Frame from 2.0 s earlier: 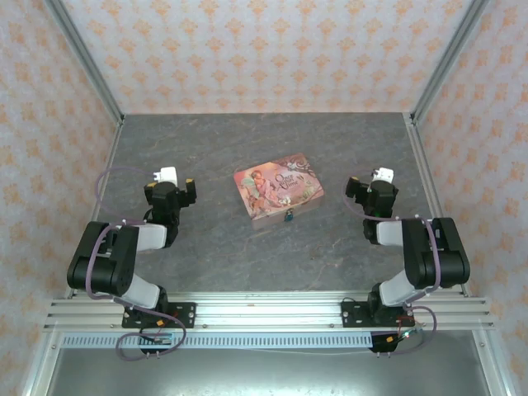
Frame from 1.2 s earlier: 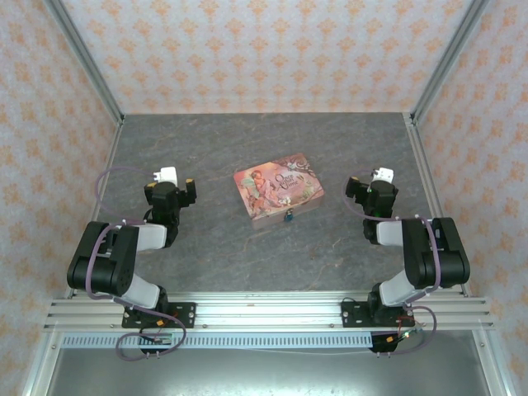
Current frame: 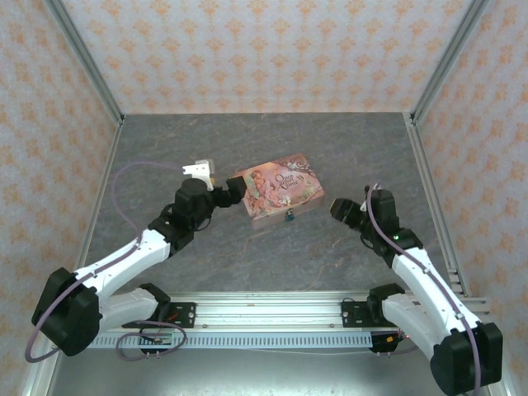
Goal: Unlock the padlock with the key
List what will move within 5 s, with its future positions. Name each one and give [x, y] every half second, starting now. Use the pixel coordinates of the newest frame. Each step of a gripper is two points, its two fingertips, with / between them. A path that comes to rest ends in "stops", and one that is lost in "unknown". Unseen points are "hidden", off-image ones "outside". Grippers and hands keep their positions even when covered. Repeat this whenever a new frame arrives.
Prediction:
small silver key: [313, 256] [313, 256] hidden hidden [299, 238] [290, 221] [279, 199] [274, 187] [273, 186] [276, 182] [276, 182]
robot's left gripper: [213, 179]/[239, 176] [224, 187]/[249, 182] [226, 188]/[251, 183] [226, 188]/[251, 184] [224, 187]/[249, 182] [235, 177]/[255, 176] [258, 175]/[269, 175] [273, 178]/[278, 178] [274, 178]/[275, 178] stops
robot's right gripper: [336, 205]/[354, 213] [319, 250]/[333, 257] [310, 255]/[319, 258] [313, 255]/[316, 257] [308, 248]/[308, 248] [287, 216]/[287, 216] [279, 195]/[279, 195] [275, 191]/[275, 191] [276, 190]/[279, 190] [280, 188]/[284, 188] [275, 189]/[277, 189]

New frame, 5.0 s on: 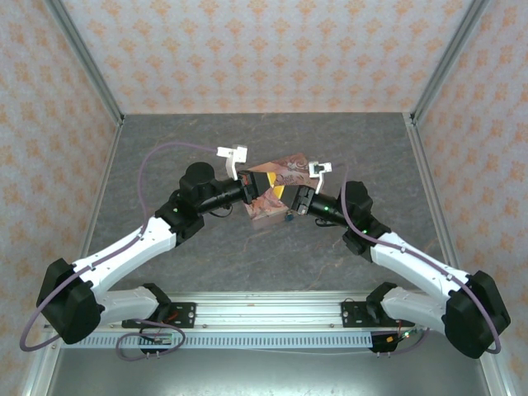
pink storybook box: [279, 190] [279, 190] [279, 190] [279, 190] [279, 190] [279, 190] [279, 190] [277, 187] [275, 178] stops
small blue padlock: [290, 216] [289, 216] [288, 216] [289, 216] [288, 216] [290, 216] [288, 216] [285, 213] [273, 204] [270, 200] hidden
small silver key: [276, 182] [276, 182] hidden hidden hidden [288, 182] [319, 191] [314, 192] [303, 187] [290, 174] [285, 175]
robot's left gripper: [275, 175]/[275, 175] [275, 175]/[275, 175] [276, 177]/[276, 177] [276, 175]/[276, 175] [275, 174]/[275, 175] [260, 177]/[273, 178] [265, 220]/[279, 220] [266, 224]/[281, 222] [249, 198]/[263, 193] [247, 201]/[262, 199] [255, 208]/[270, 207]
robot's right gripper: [275, 189]/[277, 189] [275, 186]/[277, 187] [275, 185]/[276, 185] [275, 184]/[276, 185] [275, 185]/[275, 185] [292, 187]/[292, 187] [325, 192]/[325, 192] [321, 195]/[321, 195] [307, 190]/[308, 190] [290, 173]/[290, 173] [288, 175]/[289, 175]

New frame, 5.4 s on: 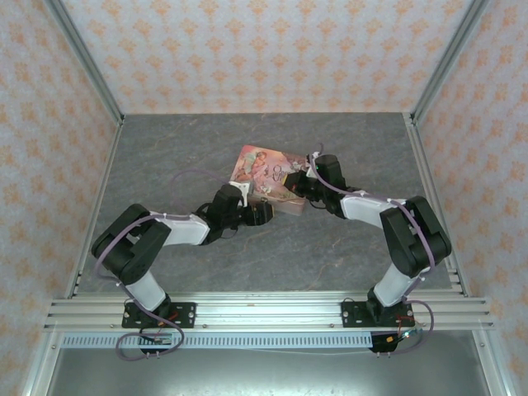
small silver key: [280, 175] [280, 175] [280, 175] [280, 175] [285, 182] [290, 188] [290, 210] [286, 219] [283, 215] [280, 213] [279, 212]
robot's left gripper: [257, 210]/[272, 210] [260, 206]/[273, 207] [264, 207]/[275, 207] [267, 206]/[275, 205] [268, 206]/[274, 205] [270, 206]/[275, 204] [273, 203]/[276, 201] [273, 208]/[276, 205] stops
robot's right gripper: [284, 182]/[284, 182] [284, 182]/[284, 182] [284, 181]/[284, 181] [284, 181]/[284, 181] [284, 181]/[284, 181] [287, 184]/[287, 184] [295, 210]/[295, 210] [291, 220]/[291, 220] [289, 215]/[289, 215] [285, 215]/[285, 215] [283, 215]/[283, 215]

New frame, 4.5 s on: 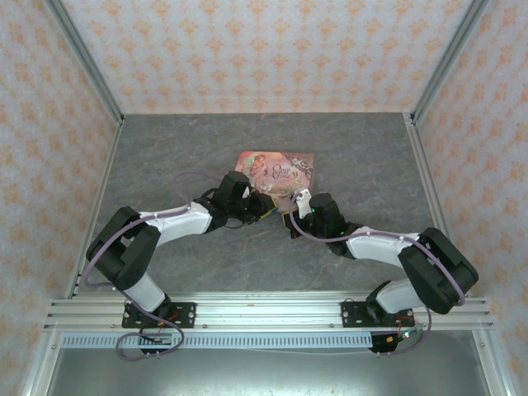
pink storybook box: [274, 181] [273, 181] [273, 181] [273, 181] [273, 181] [272, 181] [270, 179] [270, 178] [270, 178] [267, 176] [265, 174]
small silver key: [280, 213] [279, 212] [279, 212] [279, 213] [278, 212] [277, 211] [276, 209] [276, 208] [276, 207] [274, 205] [273, 204]
robot's right gripper: [285, 215]/[285, 215] [283, 215]/[283, 215] [284, 216]/[284, 216] [284, 216]/[284, 216] [283, 215]/[283, 215] [282, 213]/[282, 213] [279, 211]/[279, 211] [280, 210]/[280, 210] [281, 208]/[281, 208] [277, 206]/[277, 206] [274, 202]/[274, 202]

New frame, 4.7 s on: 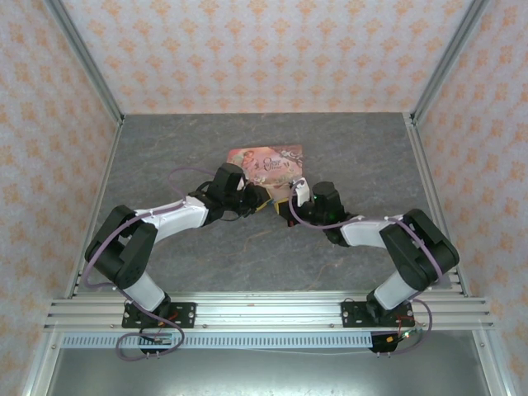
robot's left gripper: [268, 202]/[271, 199] [267, 200]/[270, 197] [269, 208]/[274, 203] [264, 214]/[274, 203] [264, 211]/[269, 202] stops
robot's right gripper: [276, 204]/[276, 204] [274, 201]/[274, 201] [275, 211]/[275, 211] [274, 214]/[274, 214] [273, 212]/[273, 212] [272, 212]/[272, 212] [272, 211]/[272, 211] [272, 211]/[272, 211] [272, 211]/[272, 211] [282, 206]/[292, 206] [288, 219]/[298, 207]

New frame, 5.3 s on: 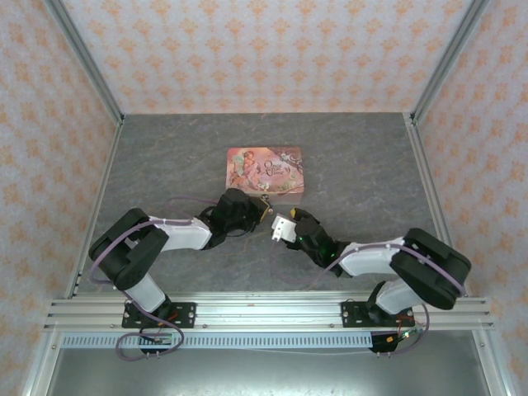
small blue padlock: [268, 207] hidden hidden hidden hidden hidden [263, 203] stops
robot's left gripper: [266, 208]/[267, 206] [265, 209]/[266, 207] [265, 209]/[266, 207] [264, 208]/[265, 206] [264, 208]/[265, 206] [264, 208]/[265, 205] [263, 206]/[264, 204] [261, 207]/[264, 201] [239, 208]/[247, 192] [204, 190]/[216, 170] [219, 177]/[232, 164]
robot's right gripper: [286, 225]/[293, 212] [273, 219]/[279, 207] [270, 215]/[274, 206] [270, 212]/[272, 208] [269, 211]/[271, 207] [270, 208]/[270, 208] [268, 207]/[269, 207] [267, 207]/[267, 207] [263, 208]/[263, 208] [261, 208]/[262, 208] [266, 207]/[269, 209]

